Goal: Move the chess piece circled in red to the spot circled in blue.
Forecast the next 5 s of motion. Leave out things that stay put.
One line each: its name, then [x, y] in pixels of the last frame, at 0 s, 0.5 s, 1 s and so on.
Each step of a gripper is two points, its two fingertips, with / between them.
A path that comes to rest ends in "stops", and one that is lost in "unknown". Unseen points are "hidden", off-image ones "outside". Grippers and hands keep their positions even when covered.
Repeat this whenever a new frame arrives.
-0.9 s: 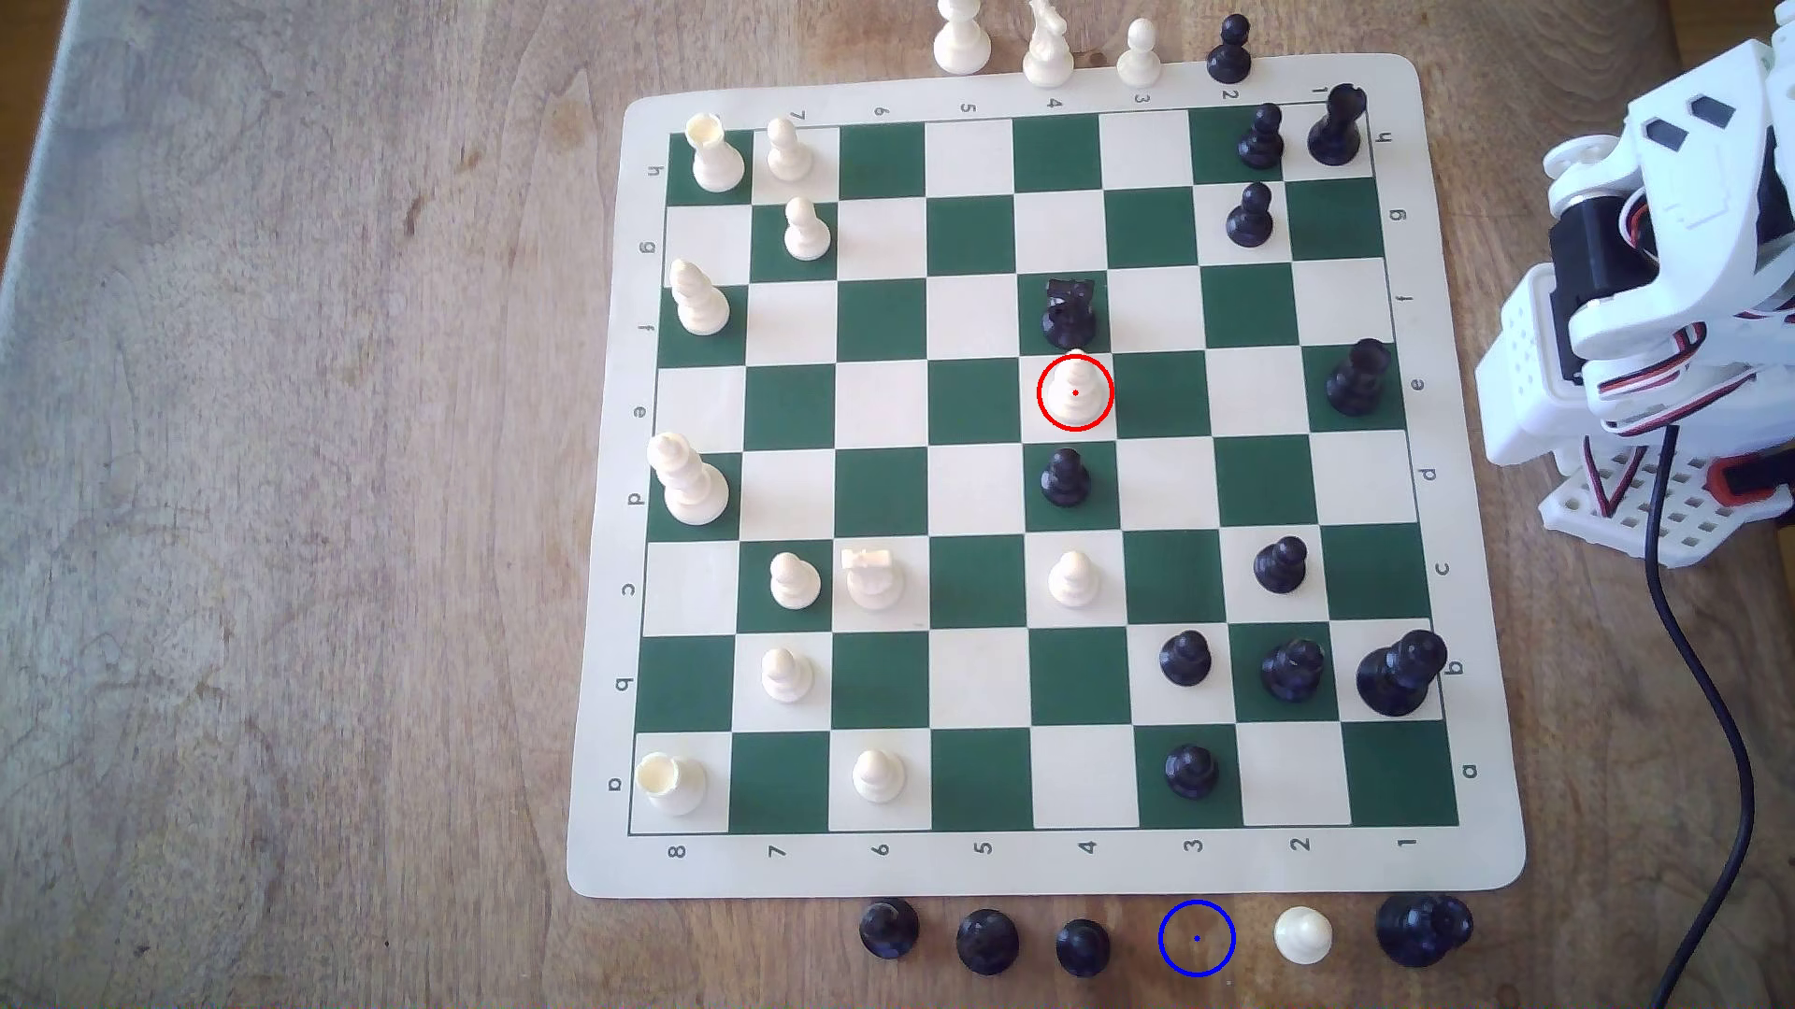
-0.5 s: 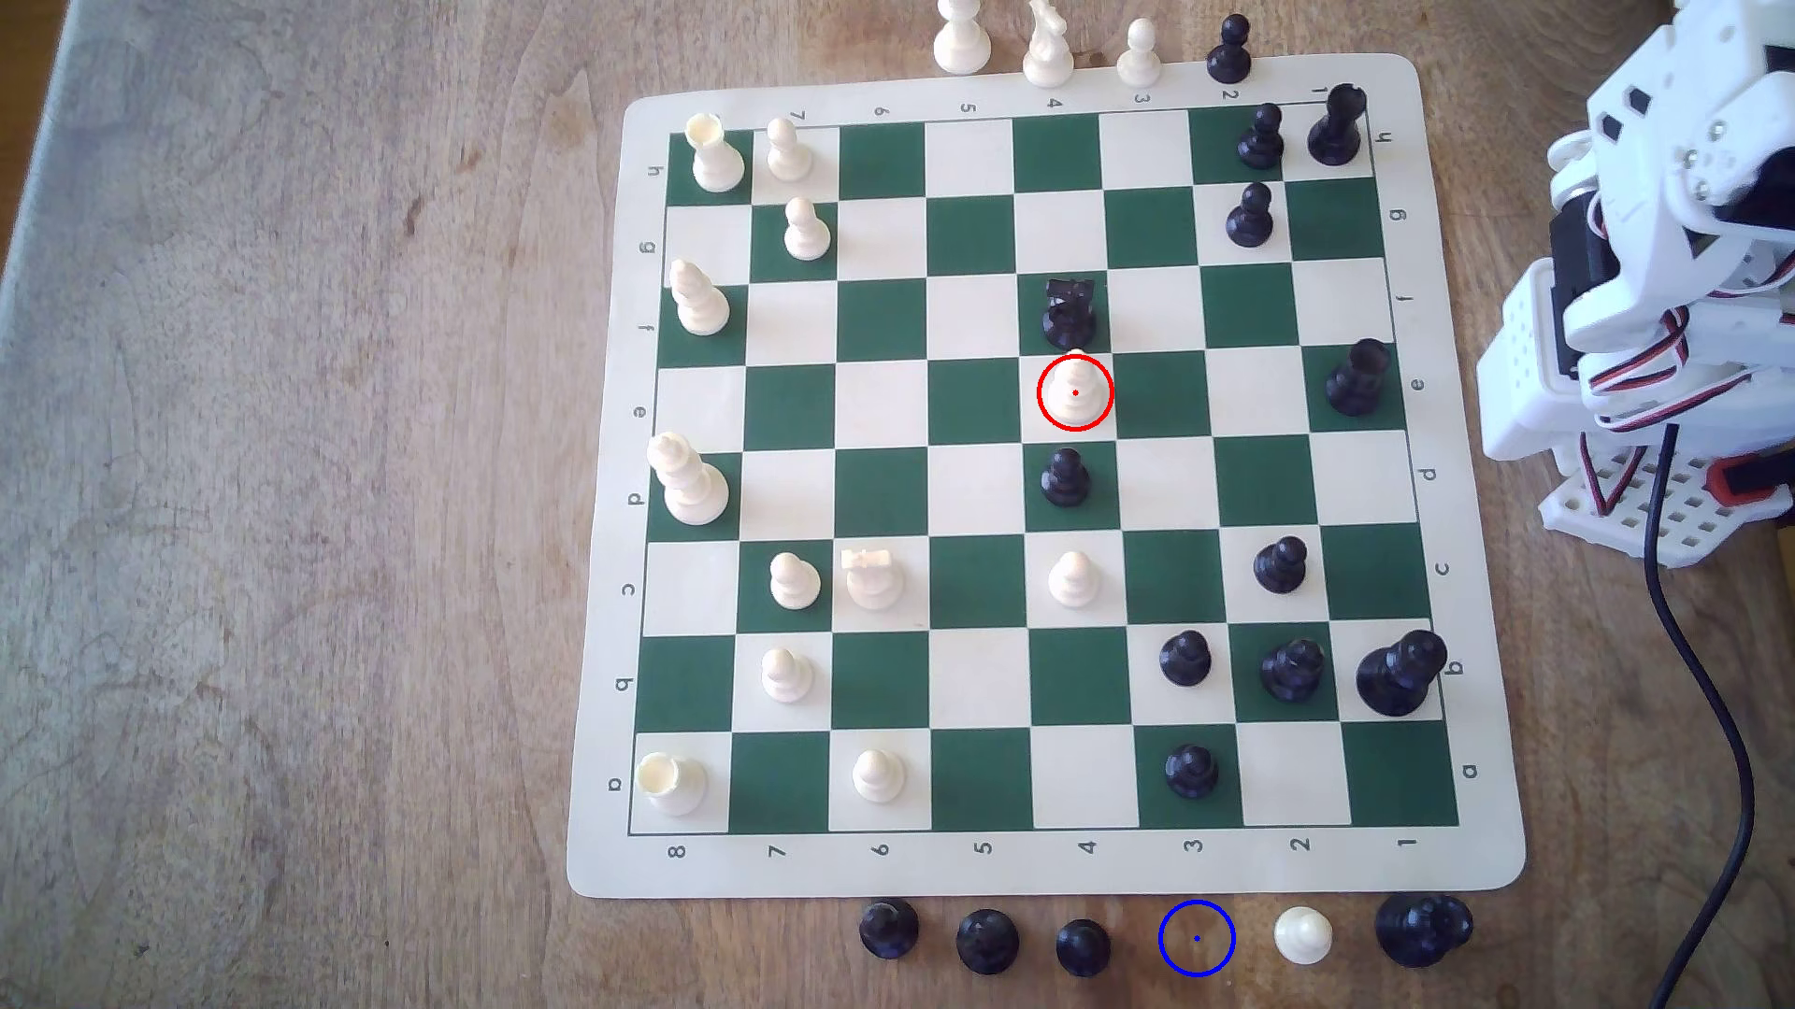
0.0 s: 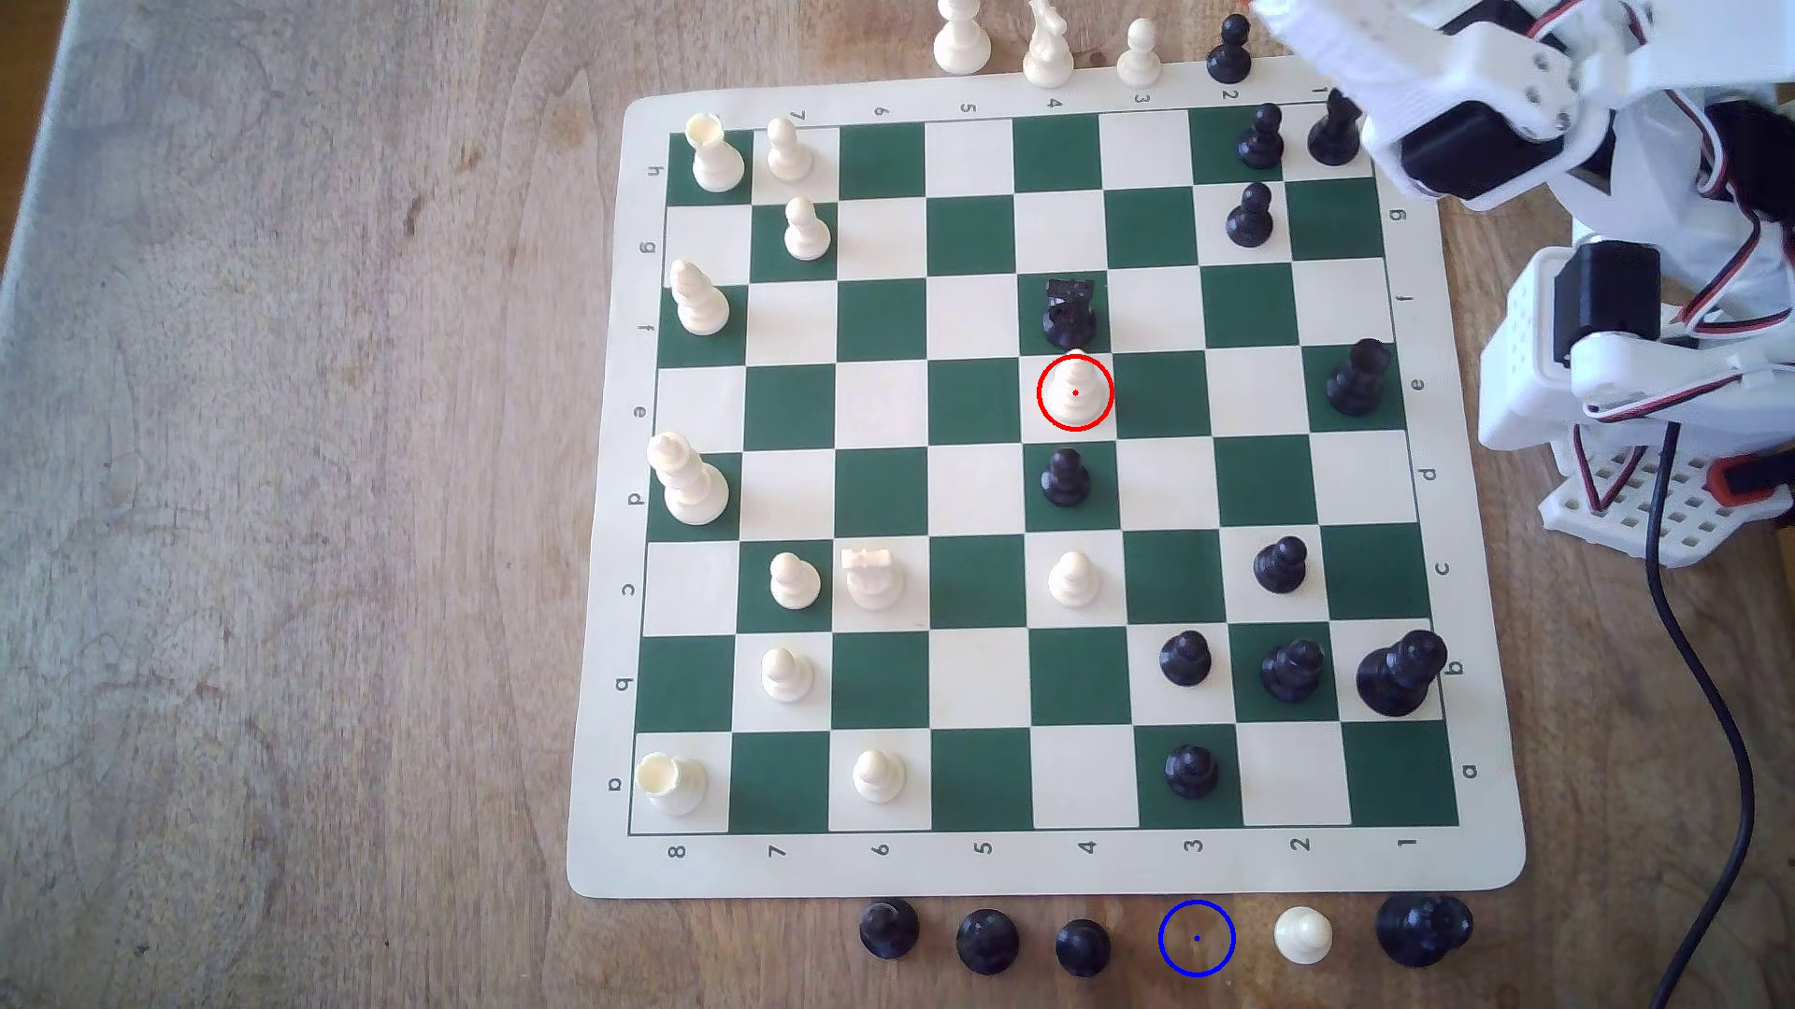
gripper: outside [1173, 244]/[1173, 244] [1189, 323]/[1189, 296] [1152, 336]/[1150, 278] [1105, 359]/[1105, 304] [1084, 367]/[1085, 317] [1066, 377]/[1066, 327] [1059, 384]/[1061, 338] [1055, 404]/[1056, 363] [1059, 406]/[1060, 384] [1086, 382]/[1087, 360]

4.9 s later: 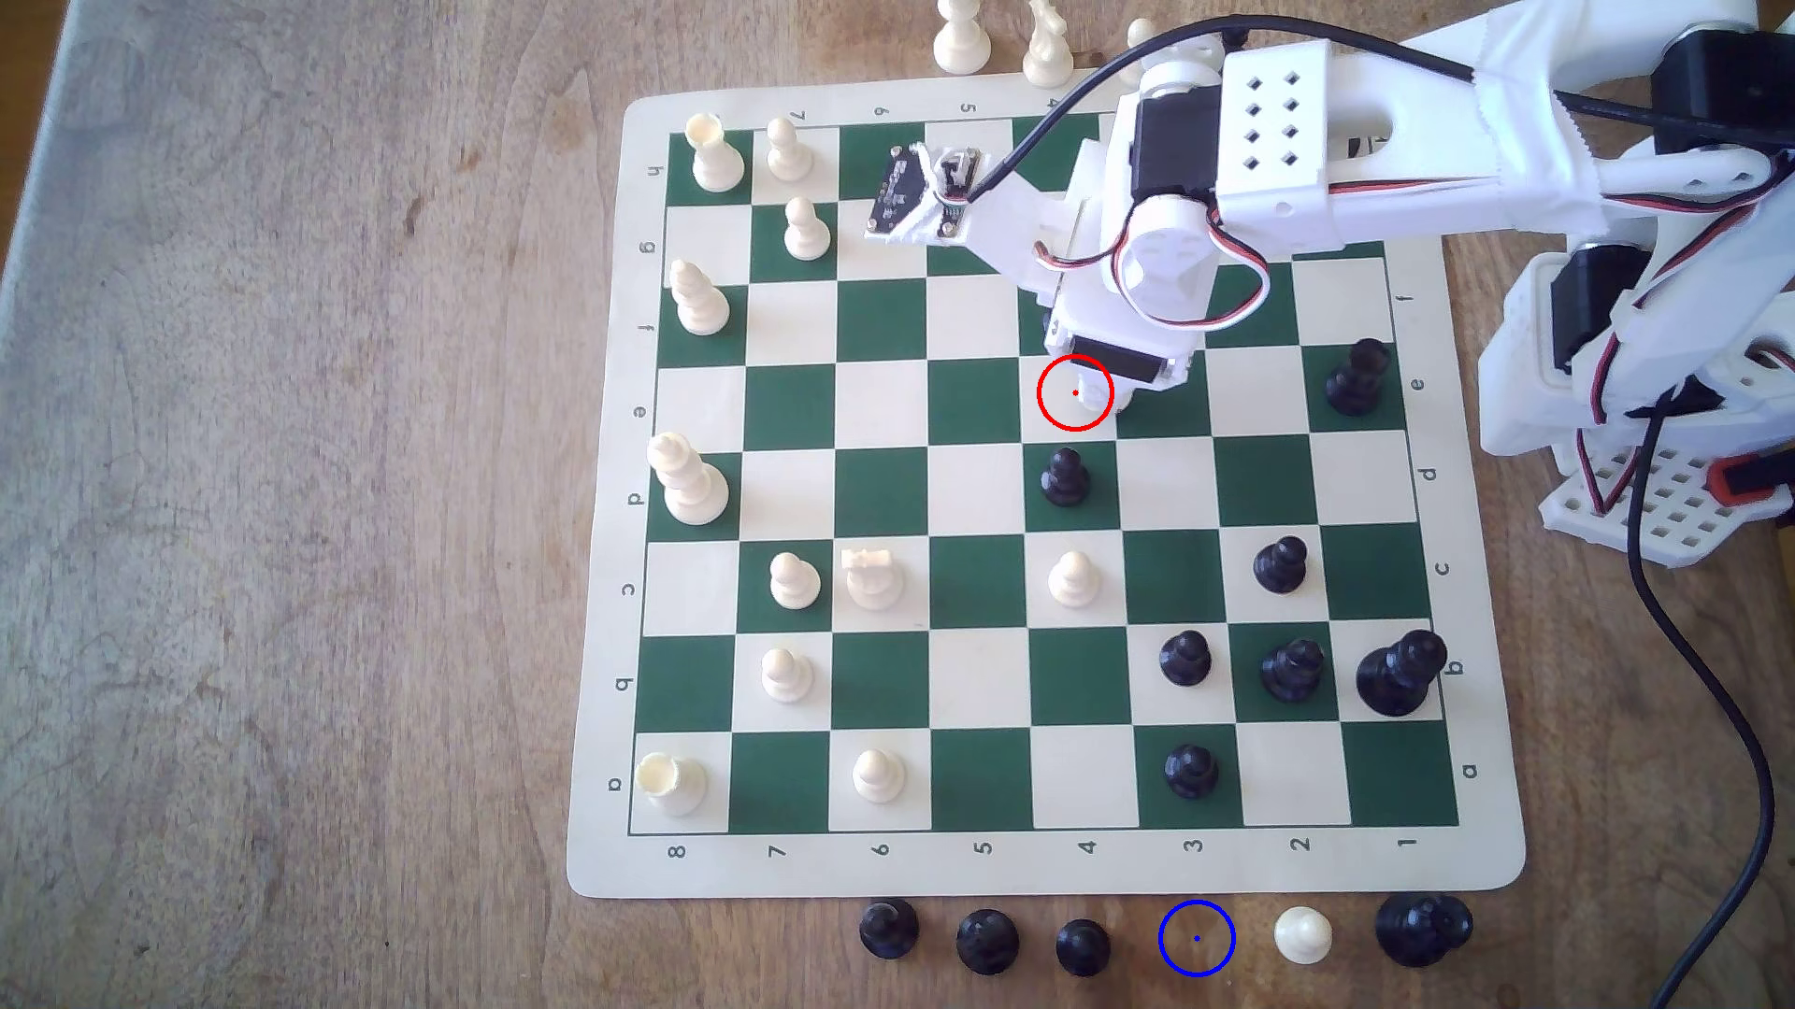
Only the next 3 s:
white pawn: [1088, 378] [1133, 409] [1164, 673] hidden hidden hidden hidden
gripper: [1086, 400]/[1087, 378] [1137, 427]/[1133, 402] [1190, 705]/[1175, 679] [1253, 932]/[1231, 909] [1236, 980]/[1216, 959] [1244, 1001]/[1223, 981] [1230, 992]/[1210, 972]

